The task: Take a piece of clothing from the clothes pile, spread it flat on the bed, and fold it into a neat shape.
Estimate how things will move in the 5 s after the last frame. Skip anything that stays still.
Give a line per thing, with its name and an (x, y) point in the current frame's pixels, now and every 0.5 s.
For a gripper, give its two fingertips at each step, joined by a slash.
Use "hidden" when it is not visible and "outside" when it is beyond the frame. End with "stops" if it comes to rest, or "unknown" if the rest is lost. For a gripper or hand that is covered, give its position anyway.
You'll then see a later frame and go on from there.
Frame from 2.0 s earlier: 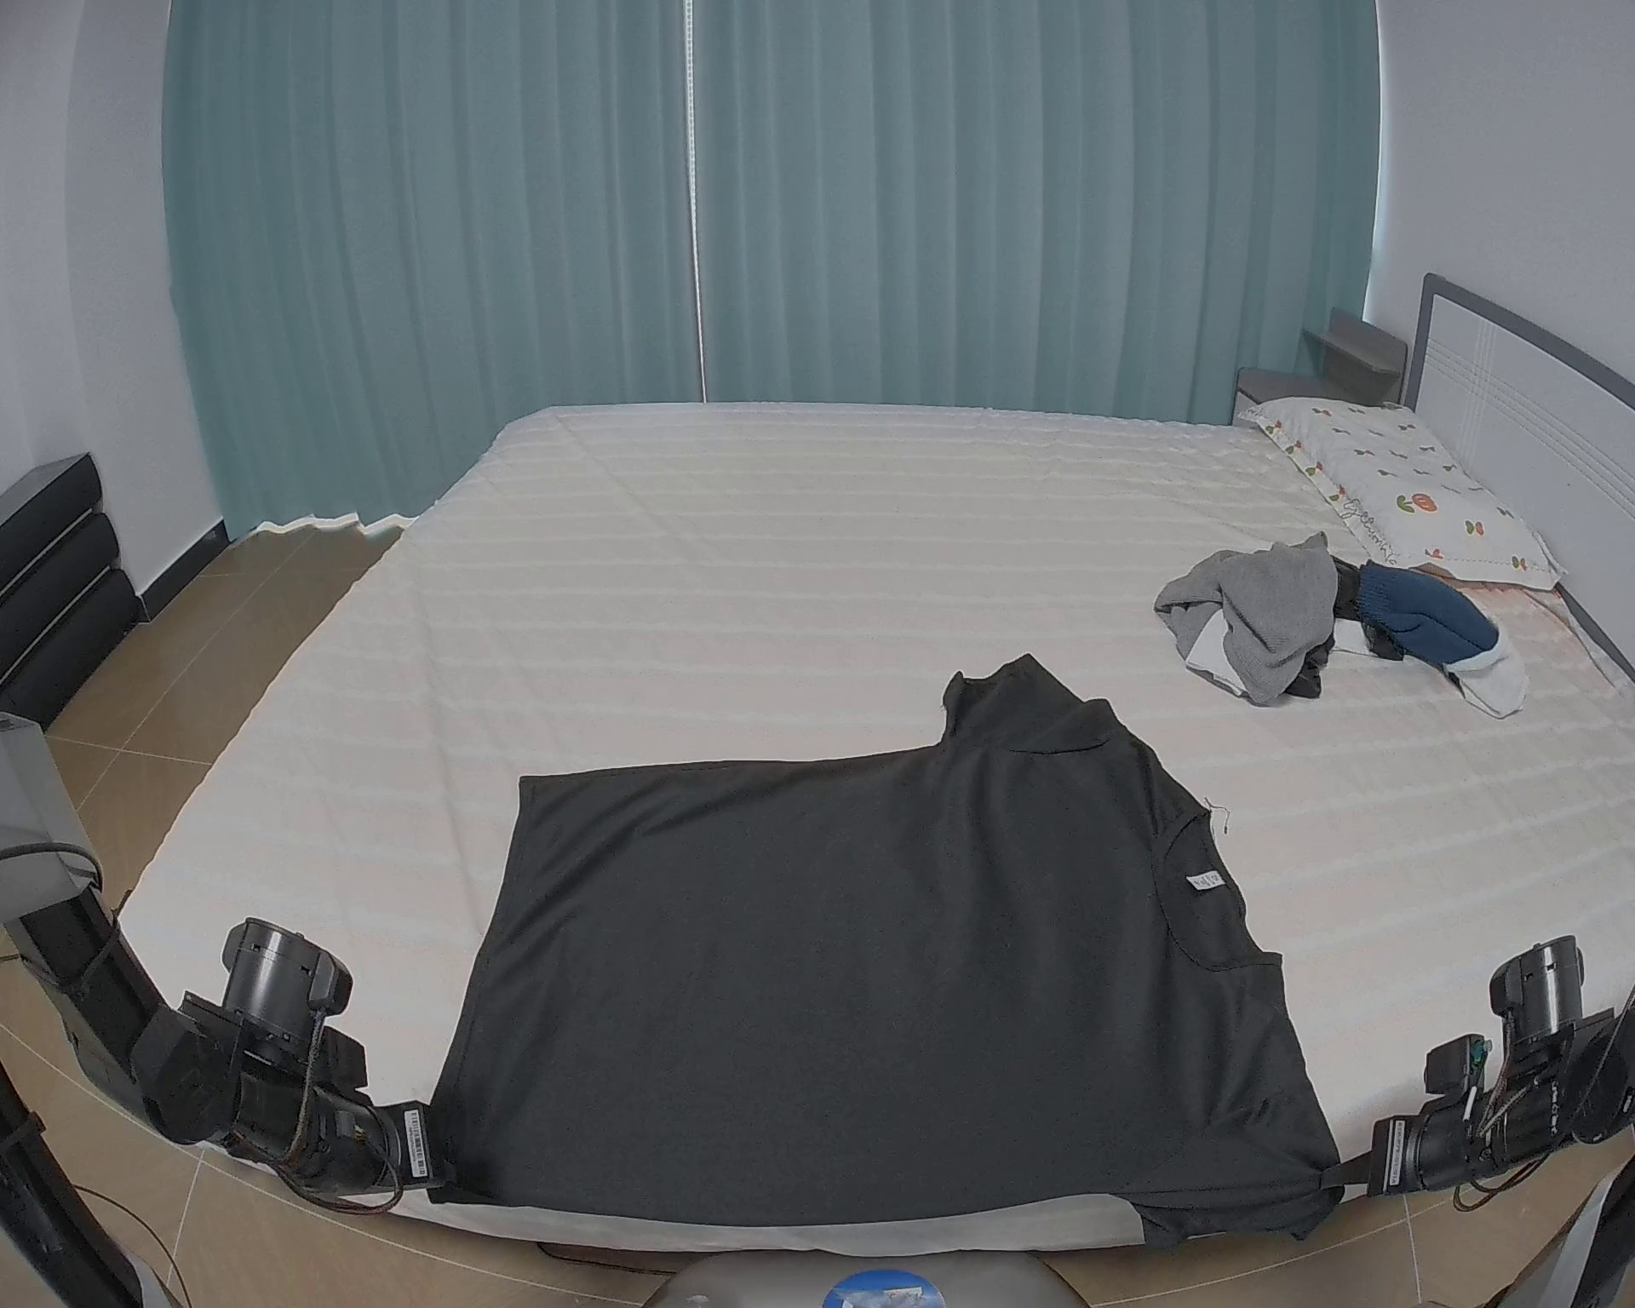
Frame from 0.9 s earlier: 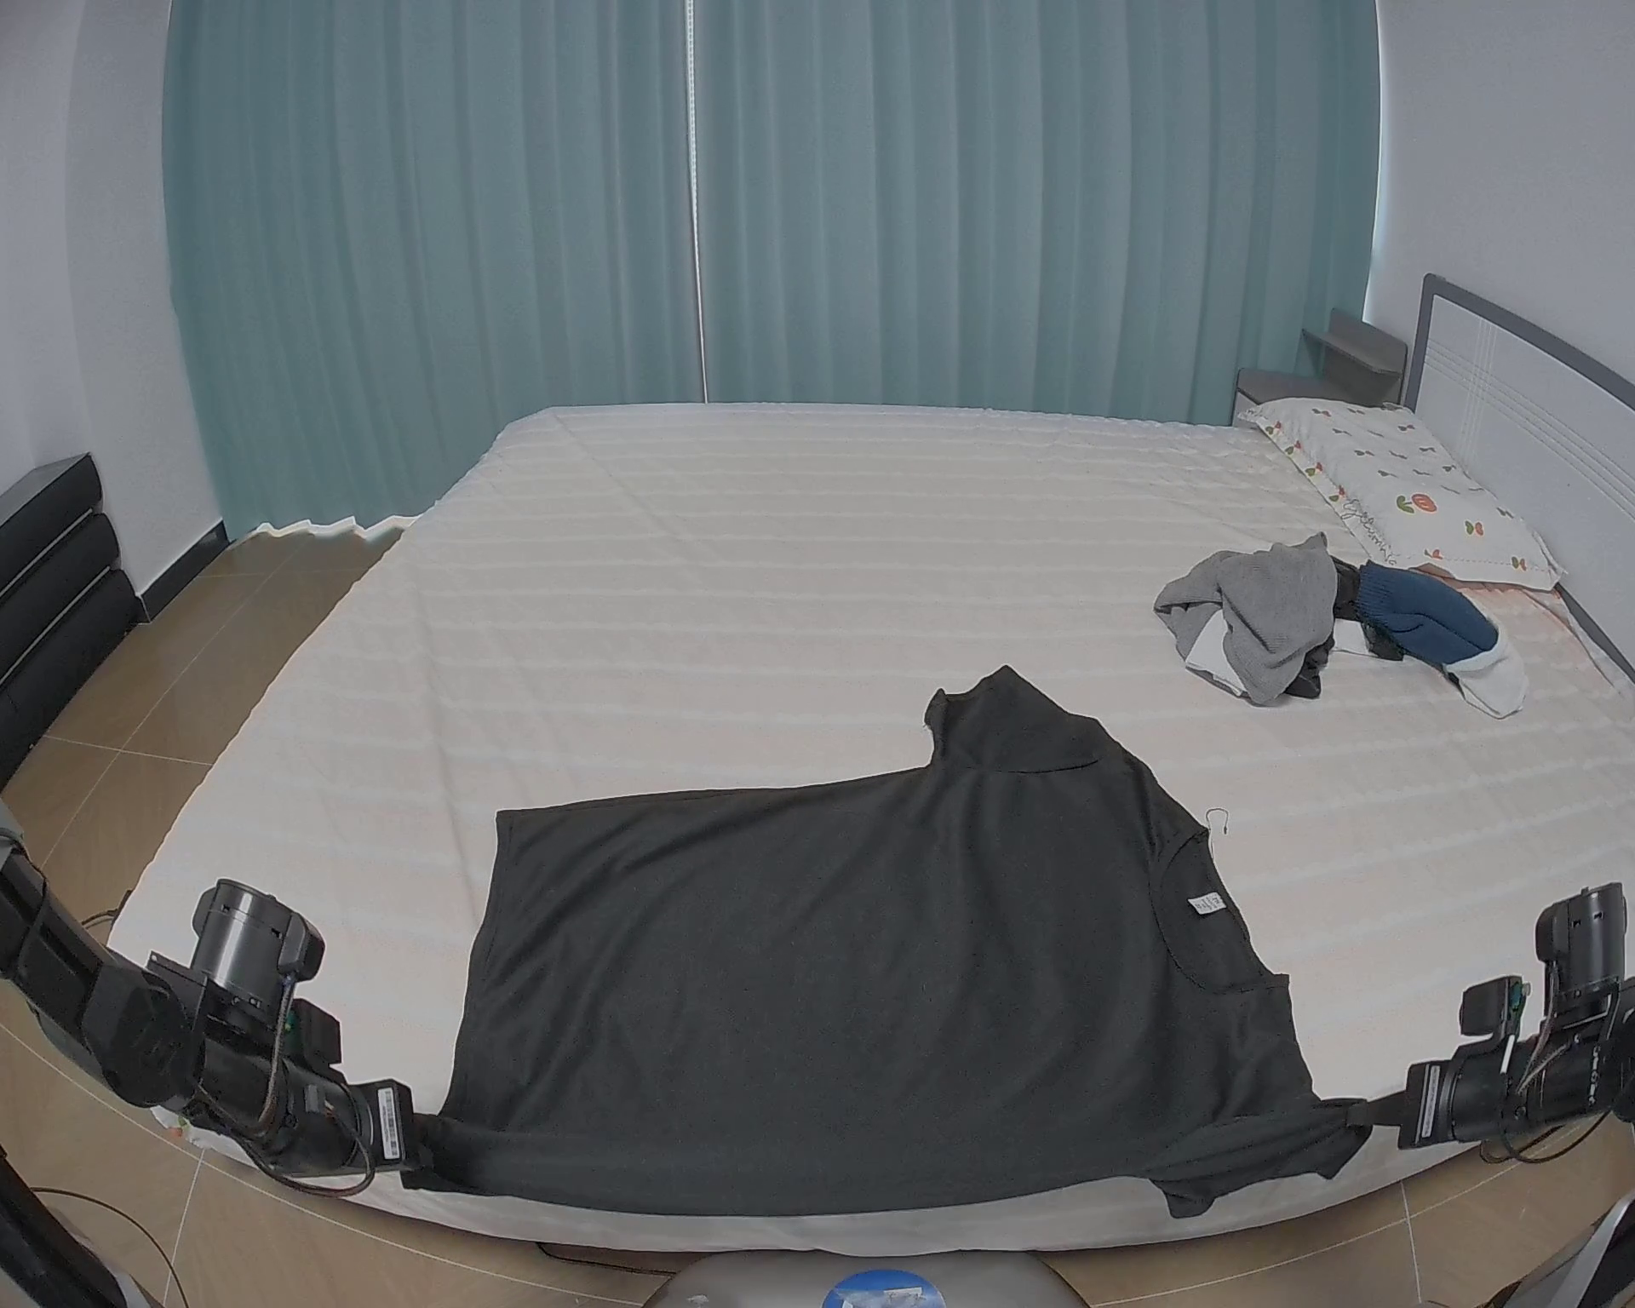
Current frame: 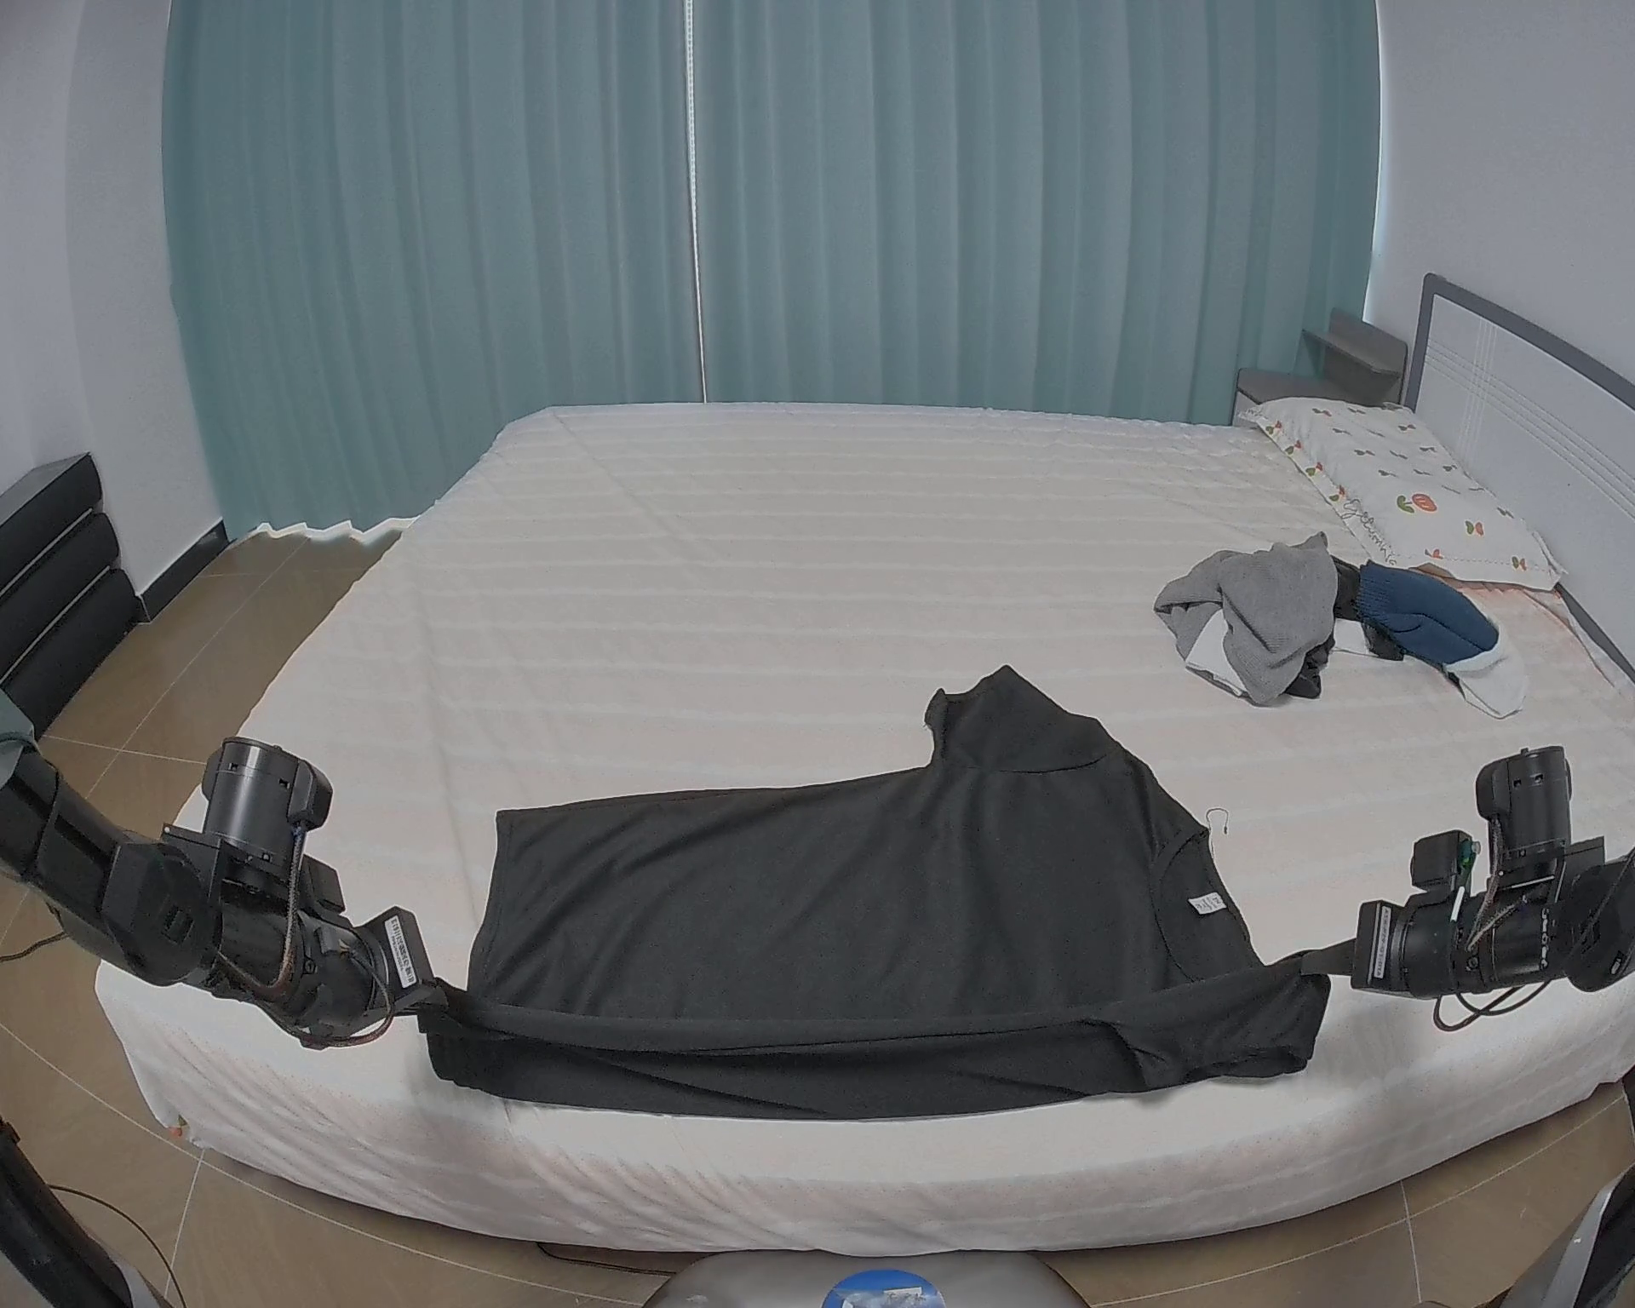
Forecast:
robot's left gripper: (435, 1003)/(441, 1000) (437, 1014)/(443, 1011) (459, 993)/(465, 990) (480, 978)/(485, 974) (471, 982)/(520, 948) (428, 999)/(510, 922) (435, 1033)/(508, 945) stops
robot's right gripper: (1310, 944)/(1314, 945) (1316, 925)/(1320, 926) (1303, 911)/(1307, 912) (1269, 905)/(1274, 906) (1216, 885)/(1270, 912) (1205, 870)/(1269, 945) (1175, 900)/(1239, 985) (1153, 918)/(1216, 1000) (1157, 931)/(1222, 1013) (1155, 942)/(1222, 1023) (1162, 953)/(1206, 1006)

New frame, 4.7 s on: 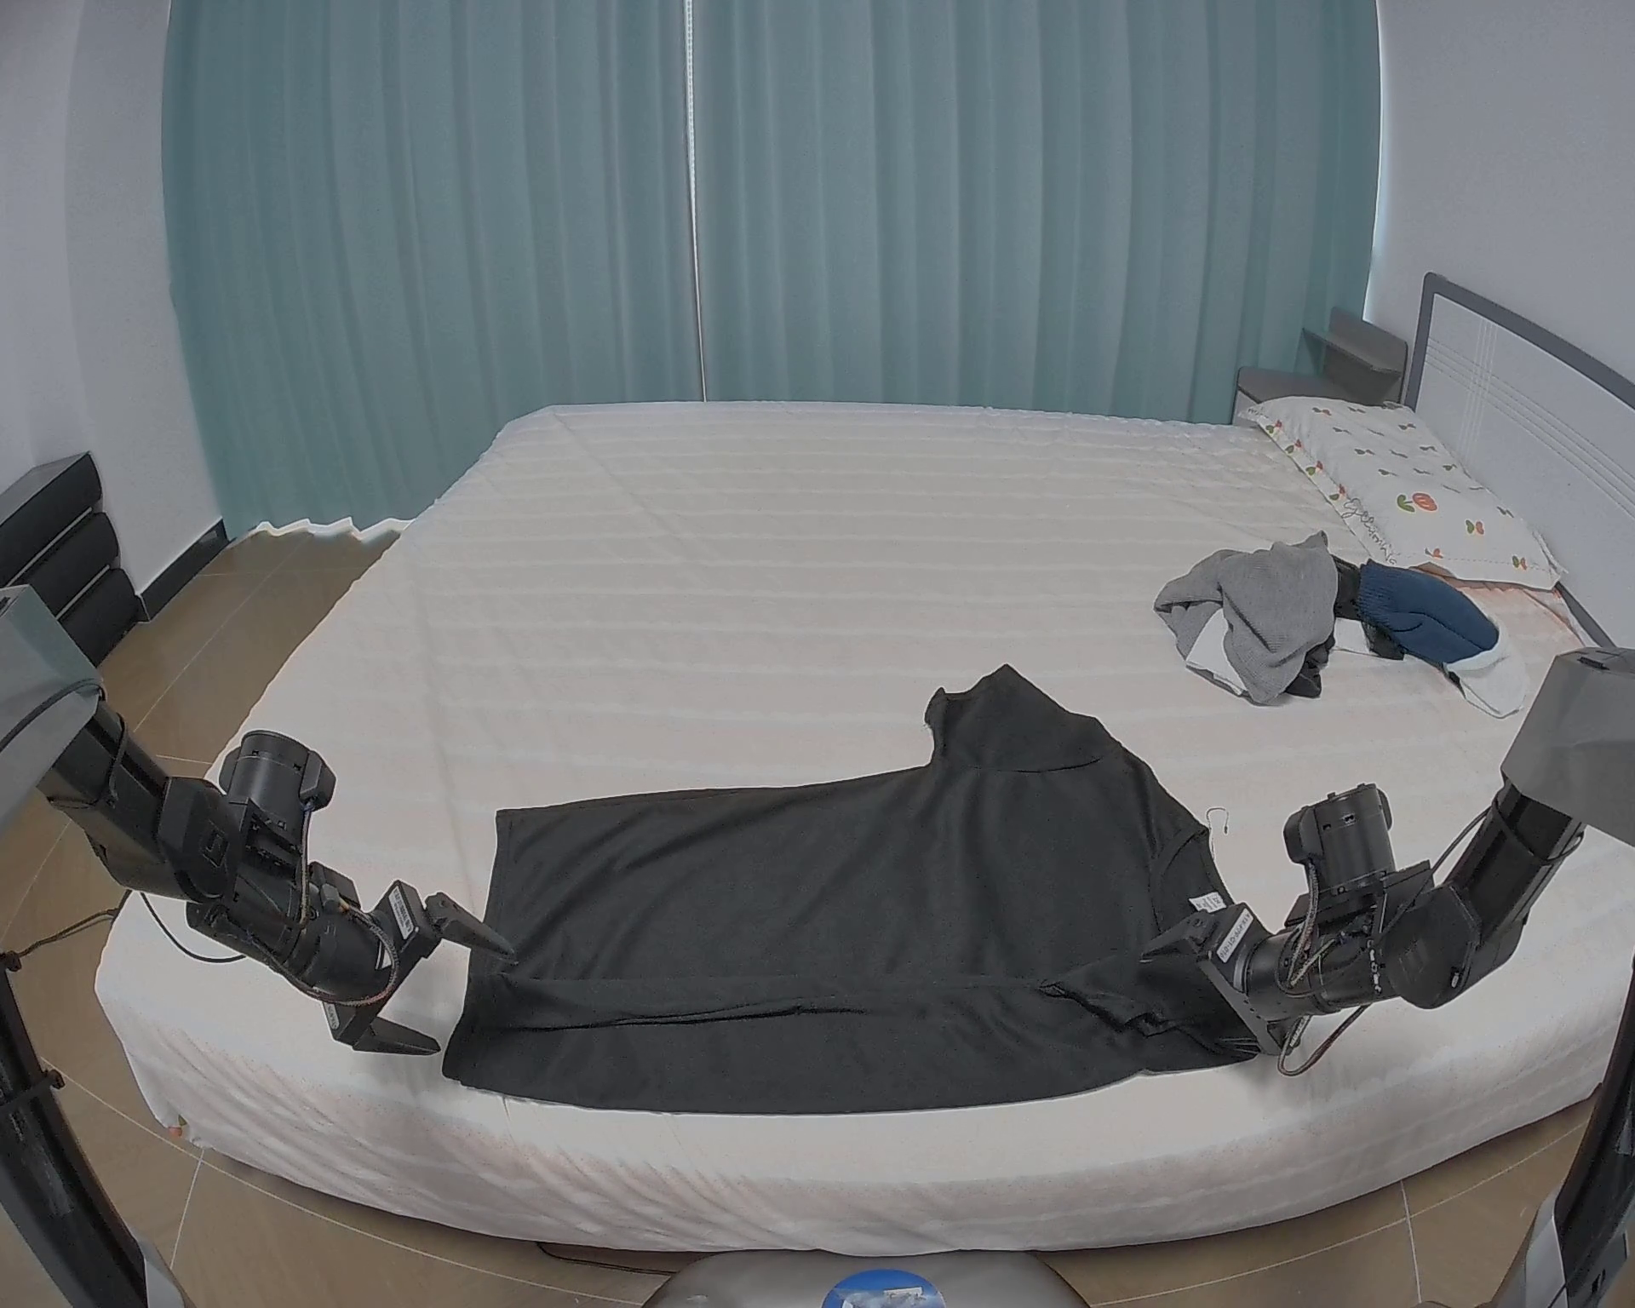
robot's right gripper: (1150, 944)/(1217, 1024) (1187, 976)/(1191, 982) (1201, 961)/(1204, 966) (1206, 971)/(1209, 975) (1179, 944)/(1246, 1029) (1190, 922)/(1252, 1011) (1223, 955)/(1240, 980) (1244, 953)/(1248, 957) (1278, 964)/(1281, 969) (1261, 979)/(1283, 1006) (1224, 882)/(1281, 971)

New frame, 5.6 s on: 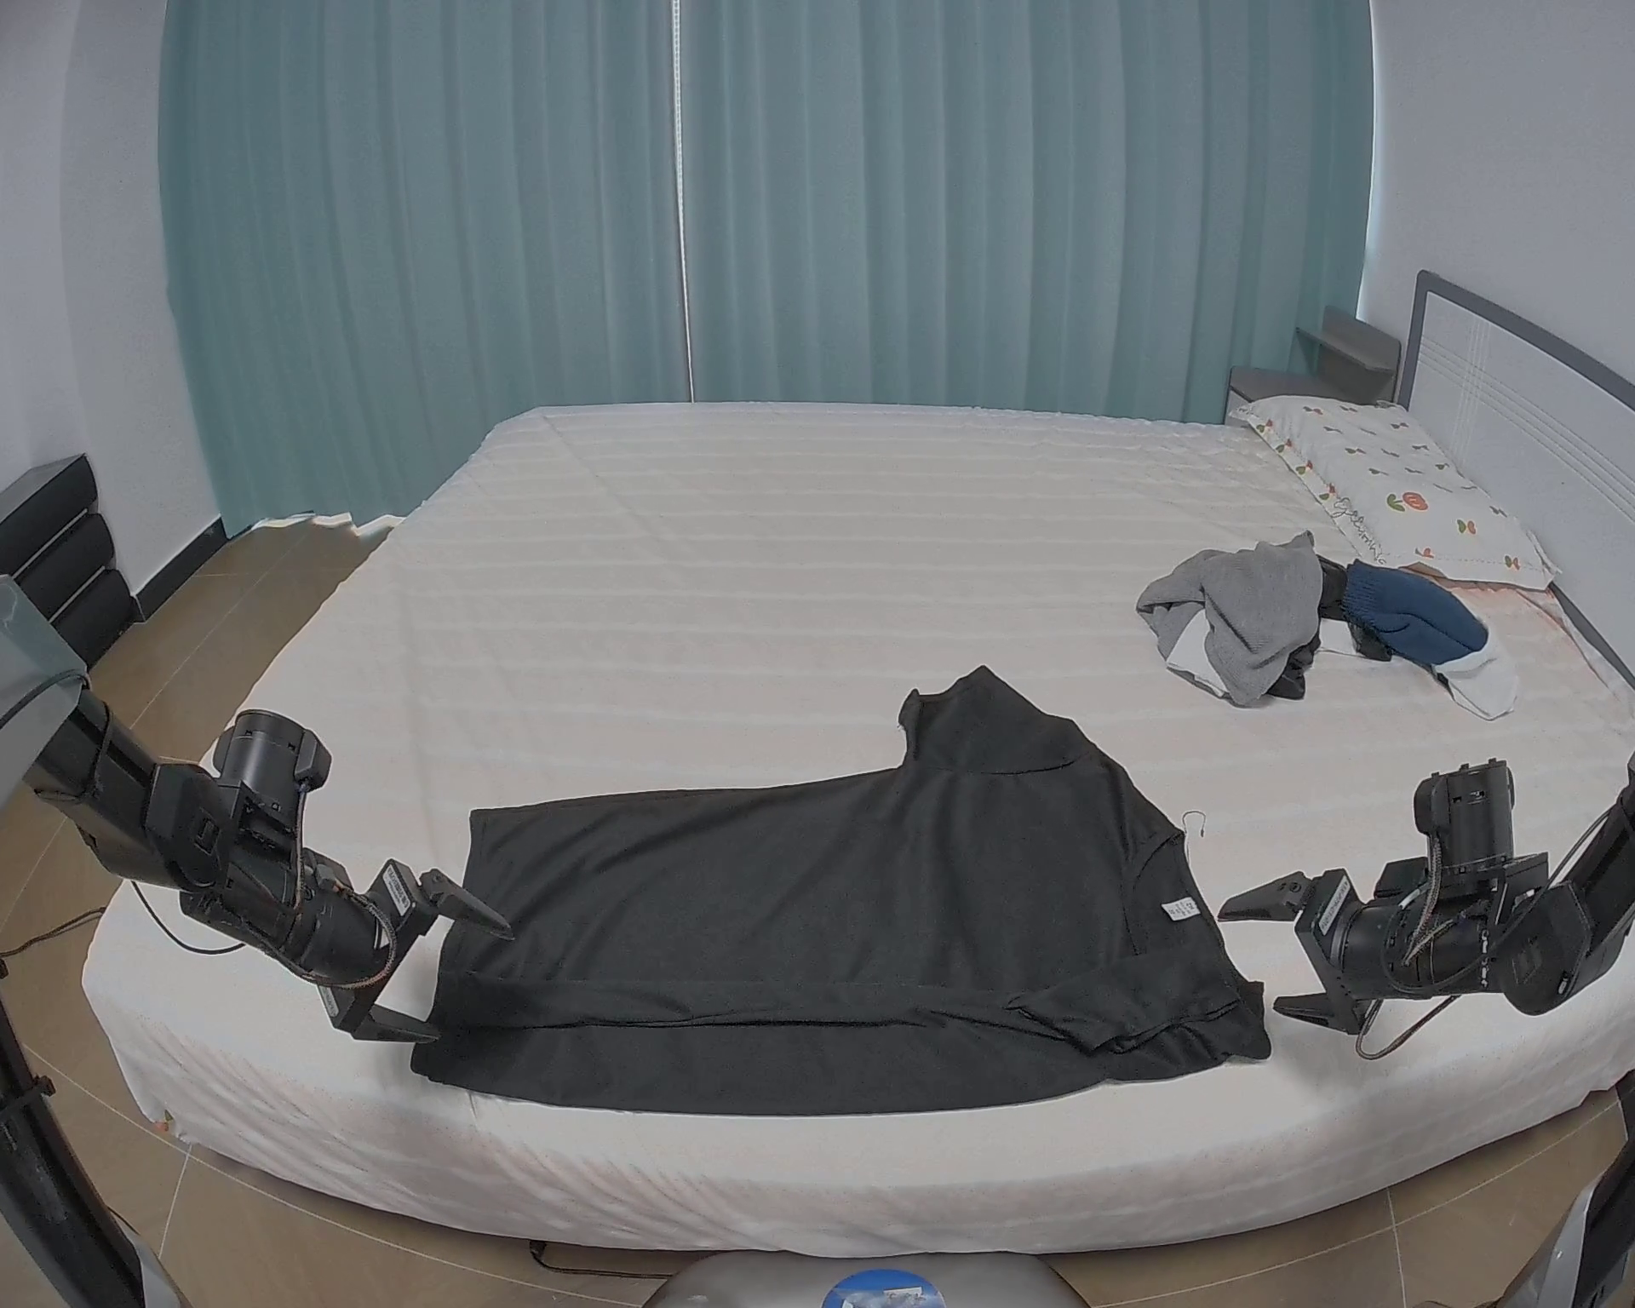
black T-shirt: (861, 932) (853, 963) stops
robot's left gripper: (437, 1032)/(507, 936) (434, 1026)/(504, 930) (417, 1062)/(504, 990) (444, 1059)/(538, 995) (443, 978)/(513, 890) (425, 992)/(492, 903) (433, 1030)/(508, 949) (463, 992)/(467, 987) (436, 986)/(441, 981) stops
robot's right gripper: (1229, 901)/(1281, 990) (1234, 910)/(1286, 999) (1232, 919)/(1284, 1007) (1229, 914)/(1280, 1001) (1228, 919)/(1279, 1006) (1228, 924)/(1279, 1010) (1228, 927)/(1279, 1013) (1229, 930)/(1280, 1015) (1226, 917)/(1283, 993) (1185, 940)/(1249, 988) (1148, 958)/(1207, 999)

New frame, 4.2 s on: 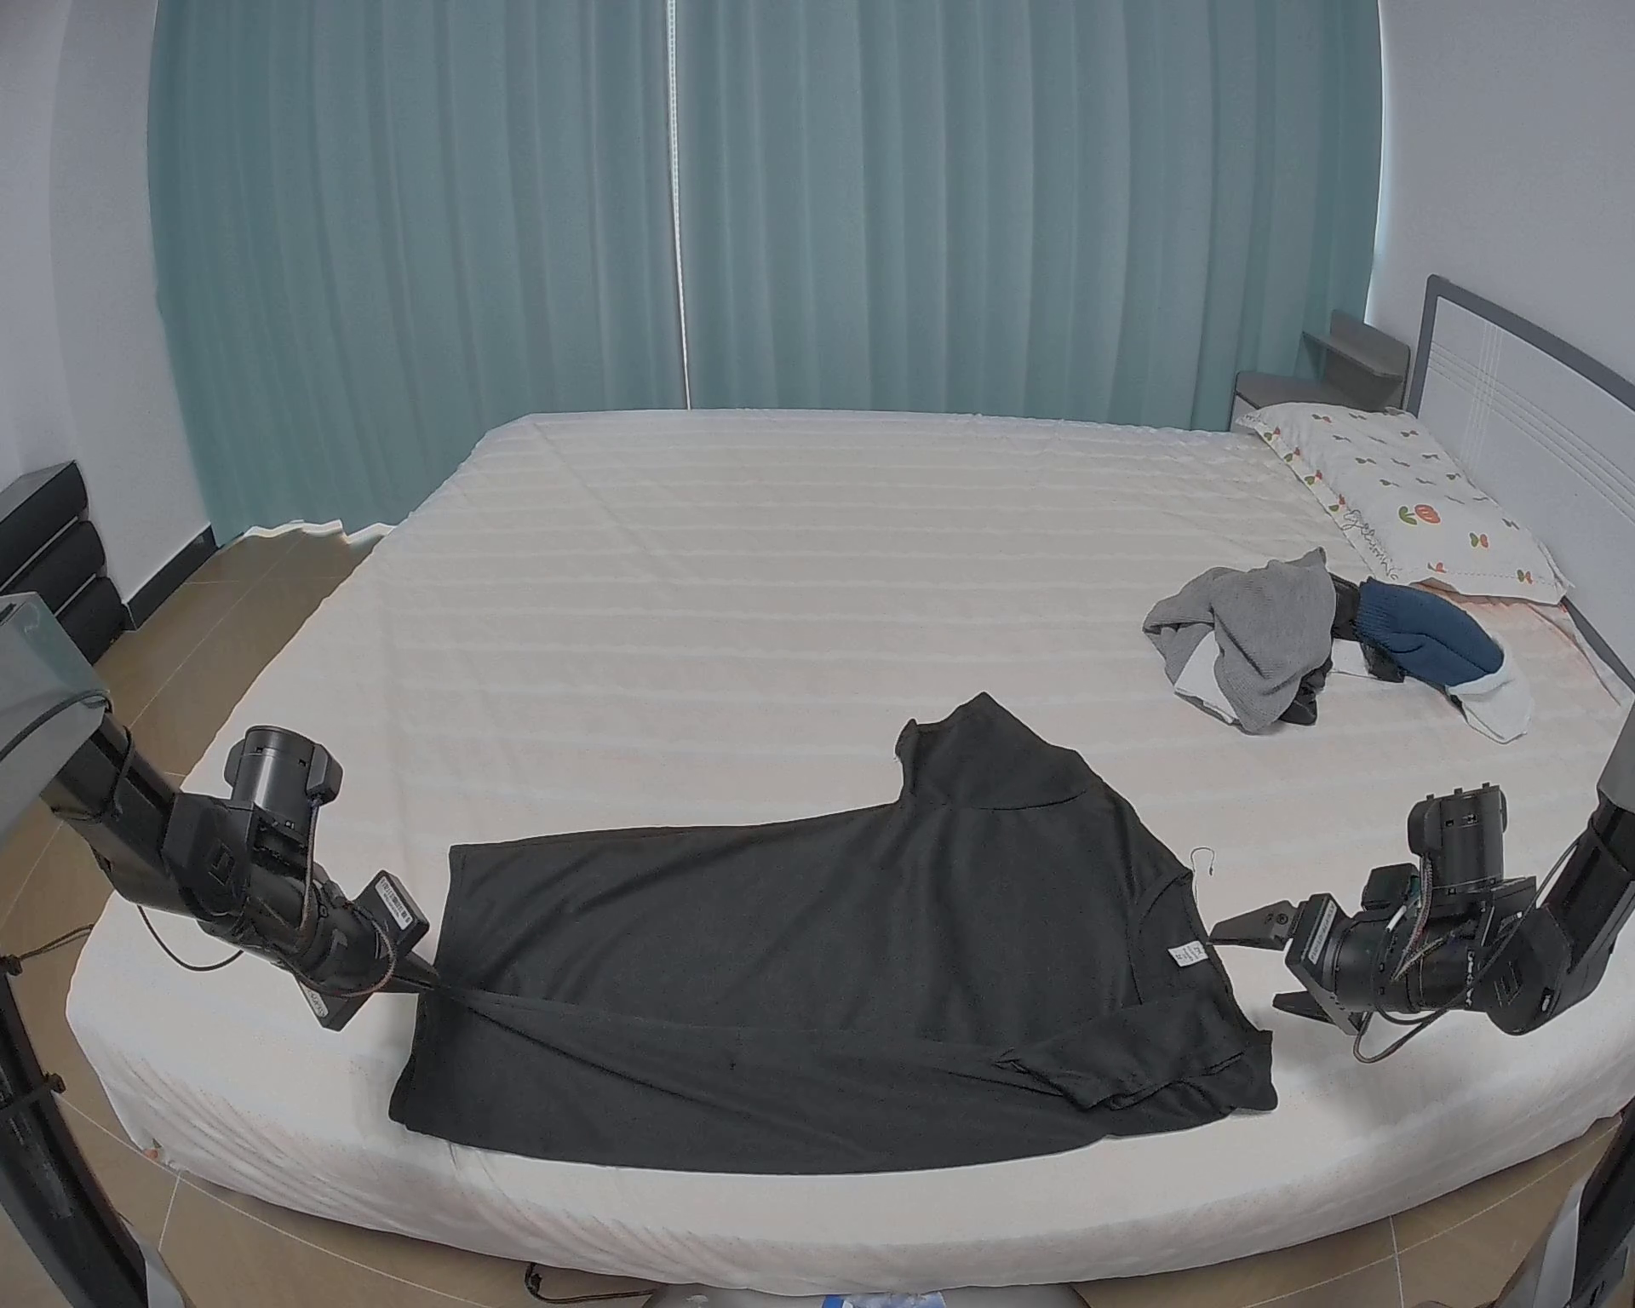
robot's left gripper: (429, 983)/(433, 978) (431, 985)/(435, 980) (432, 986)/(437, 981) (430, 984)/(435, 979) (413, 995)/(417, 990) (392, 1011)/(397, 1007) (391, 1018)/(396, 1014) (362, 1032)/(367, 1028) (337, 1051)/(342, 1047) (341, 1066)/(347, 1062) (367, 1054)/(372, 1050)
robot's right gripper: (1213, 928)/(1275, 989) (1166, 944)/(1231, 987) (1163, 975)/(1187, 991) (1200, 969)/(1203, 971) (1266, 946)/(1269, 949) (1299, 943)/(1301, 945) (1304, 926)/(1306, 929) (1296, 928)/(1299, 930) (1297, 949)/(1300, 952) (1305, 959)/(1307, 961) (1286, 943)/(1288, 946)

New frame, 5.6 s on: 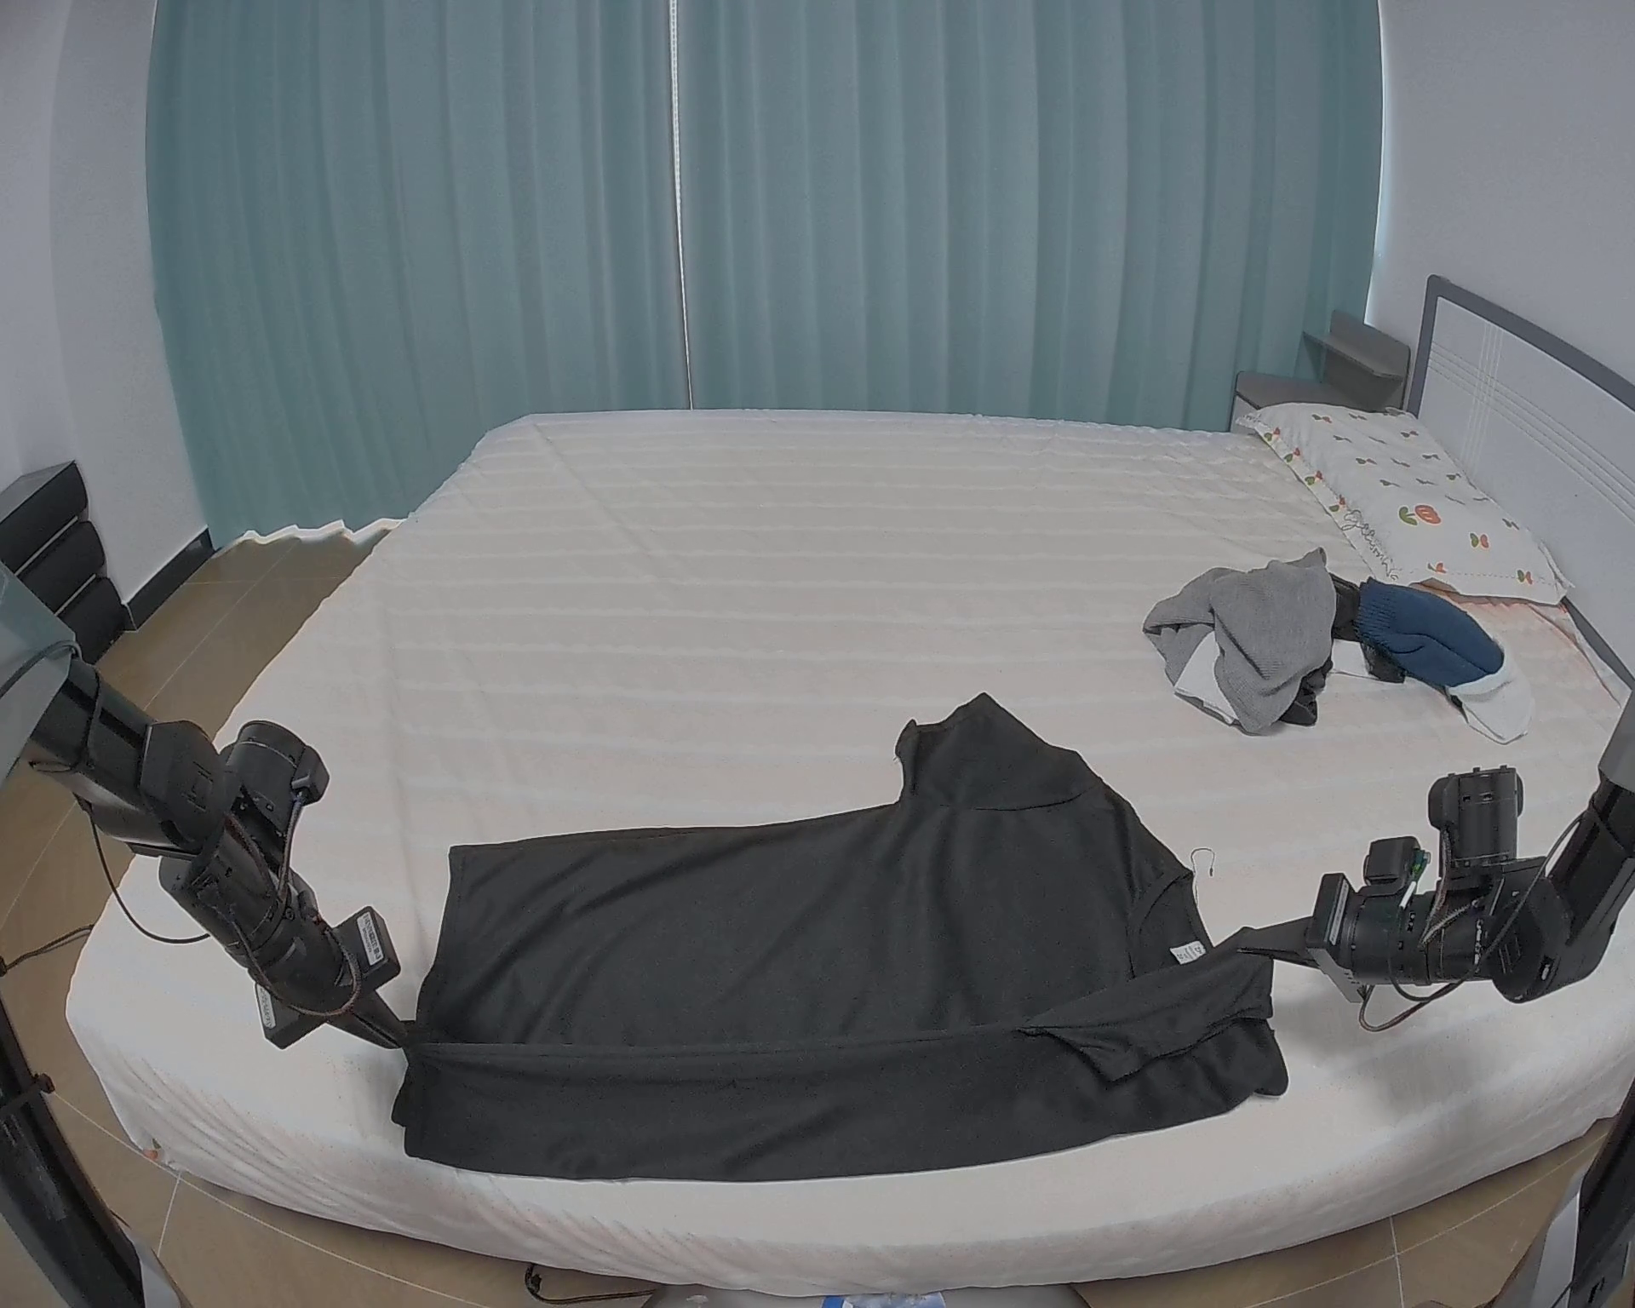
robot's left gripper: (398, 1041)/(404, 1038) (413, 1033)/(418, 1030) (378, 1055)/(468, 996) (376, 1048)/(460, 968) (373, 1059)/(449, 975) stops
robot's right gripper: (1243, 930)/(1246, 933) (1216, 929)/(1219, 932) (1187, 904)/(1238, 955) (1172, 900)/(1229, 981) (1125, 951)/(1187, 1038) (1105, 951)/(1165, 1042) (1112, 967)/(1150, 1022) (1135, 1000)/(1139, 1004) (1109, 951)/(1174, 1037) (1113, 941)/(1151, 996) (1134, 979)/(1138, 984)

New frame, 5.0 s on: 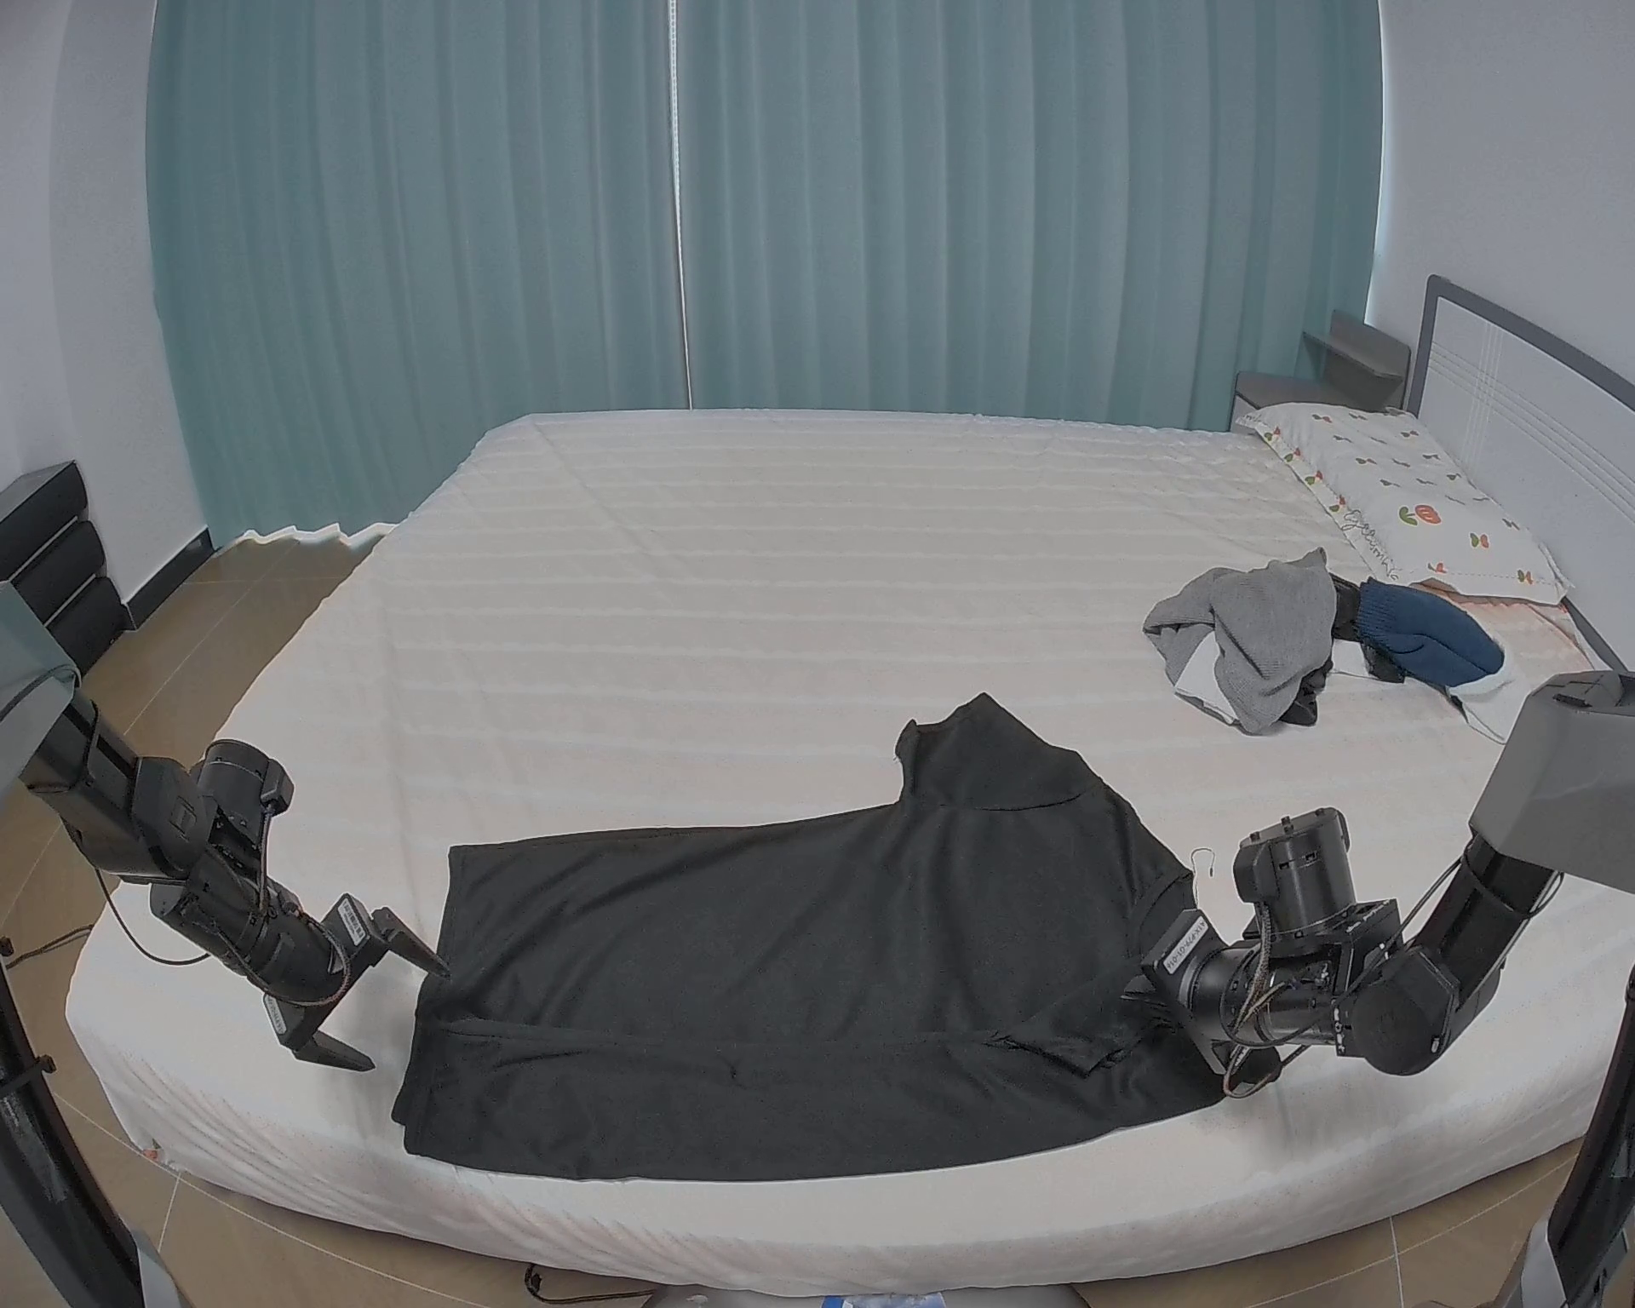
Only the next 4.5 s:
robot's right gripper: (1134, 979)/(1138, 984) (1106, 958)/(1155, 1026) (1098, 953)/(1159, 1039) (1099, 953)/(1159, 1040) (1133, 989)/(1136, 994) (1142, 1004)/(1149, 1015) (1149, 922)/(1208, 1008) (1180, 897)/(1233, 981) (1172, 956)/(1187, 977) (1183, 954)/(1191, 963)

